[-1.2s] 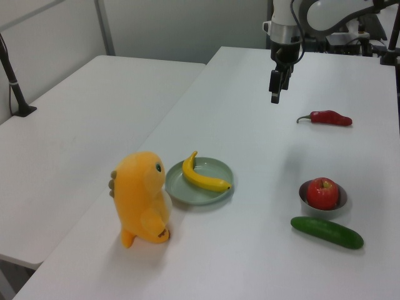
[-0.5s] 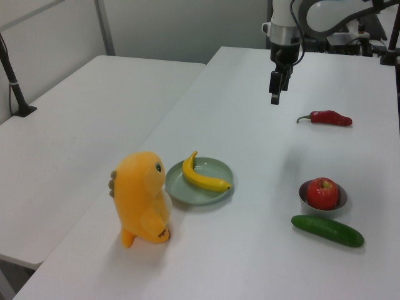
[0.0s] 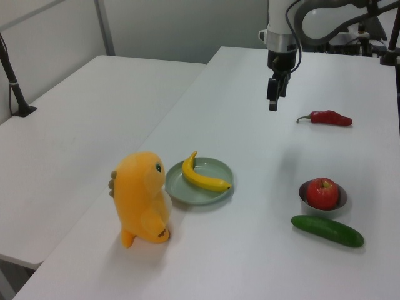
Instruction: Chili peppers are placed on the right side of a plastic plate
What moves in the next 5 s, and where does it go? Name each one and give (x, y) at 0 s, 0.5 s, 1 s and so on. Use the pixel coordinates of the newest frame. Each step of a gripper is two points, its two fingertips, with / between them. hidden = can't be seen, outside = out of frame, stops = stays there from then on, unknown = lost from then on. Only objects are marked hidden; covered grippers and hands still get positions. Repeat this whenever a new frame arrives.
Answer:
red chili pepper: (328, 118) (328, 118) (328, 118) (328, 118) (328, 118) (328, 118) (328, 118) (327, 118) (312, 112) (281, 106) (253, 116)
gripper: (282, 98)/(273, 111) (273, 103)/(258, 114) (254, 125)/(233, 135) (262, 107)/(246, 119) (306, 91)/(299, 106) (324, 98)/(320, 115) (329, 110)/(326, 127) (328, 116)/(327, 124) (316, 111)/(314, 119) (283, 105)/(280, 112) (254, 116)/(248, 121)

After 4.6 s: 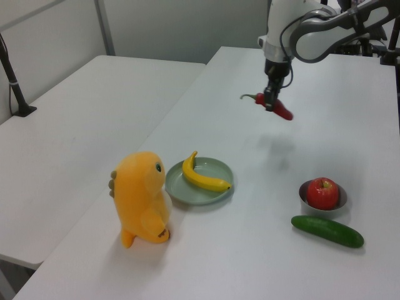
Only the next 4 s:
red chili pepper: (271, 105) (246, 121) (224, 134) (214, 143) (211, 150) (210, 153) stops
gripper: (274, 105)/(270, 111) (250, 121)/(243, 126) (229, 134)/(222, 139) (218, 141)/(210, 147) (221, 138)/(207, 151) (244, 121)/(233, 137) (287, 102)/(279, 119) (297, 87)/(284, 100) (296, 96)/(283, 108)

